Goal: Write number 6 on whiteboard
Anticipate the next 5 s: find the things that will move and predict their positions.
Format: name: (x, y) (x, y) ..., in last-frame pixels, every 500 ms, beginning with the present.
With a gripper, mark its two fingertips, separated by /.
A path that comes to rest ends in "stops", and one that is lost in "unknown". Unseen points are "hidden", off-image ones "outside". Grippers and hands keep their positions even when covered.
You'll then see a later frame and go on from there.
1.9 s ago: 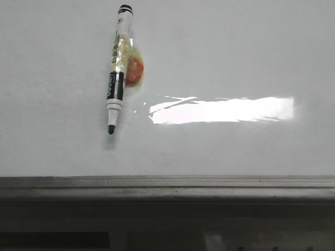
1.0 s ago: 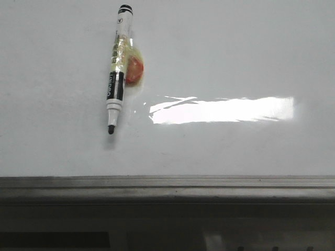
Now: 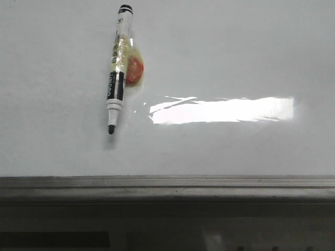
black and white marker with taped red magnet: (122, 67) (122, 67) (121, 67) (121, 67) (137, 38) (144, 27) (145, 28) (145, 24) (199, 13) (224, 13) (228, 20)
left gripper: outside outside outside (128, 96)/(121, 92) (141, 61)/(134, 59) (147, 48)/(140, 47) (148, 50)/(140, 48) (150, 41)/(143, 40) outside outside outside

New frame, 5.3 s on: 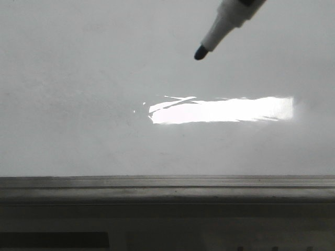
black and white marker with taped red magnet: (228, 22) (242, 7) (258, 12) (275, 16) (292, 20) (285, 24) (305, 62) (304, 61) (285, 55) (295, 38) (279, 38)
right gripper: outside outside outside outside (284, 3)/(293, 2) (271, 9)/(281, 6) (291, 46)/(300, 41) (286, 46)/(296, 41) (262, 44)/(272, 38) outside outside

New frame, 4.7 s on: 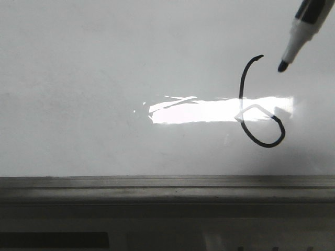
black and white marker with taped red magnet: (307, 25) (261, 46) (234, 42) (226, 42) (184, 39) (169, 38) (175, 47) (178, 51) (175, 51) (130, 63) (106, 35)
left gripper: outside (125, 61)/(110, 44) (187, 128)/(174, 71) (182, 124)/(171, 64) (175, 119)/(160, 62) (178, 108)/(167, 74) (189, 94)/(173, 81) (191, 94)/(174, 81) (184, 91)/(170, 79) (136, 99)/(128, 92) (116, 53)/(110, 52)

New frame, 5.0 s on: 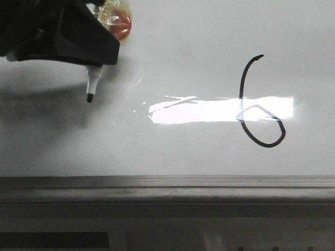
black and white marker with taped red magnet: (106, 35) (133, 73) stops
left gripper: (116, 53)/(110, 52) (144, 98)/(137, 93) (144, 97)/(137, 92) (144, 97)/(137, 92) (93, 47)/(84, 42) (52, 8)/(42, 3) outside outside outside outside outside

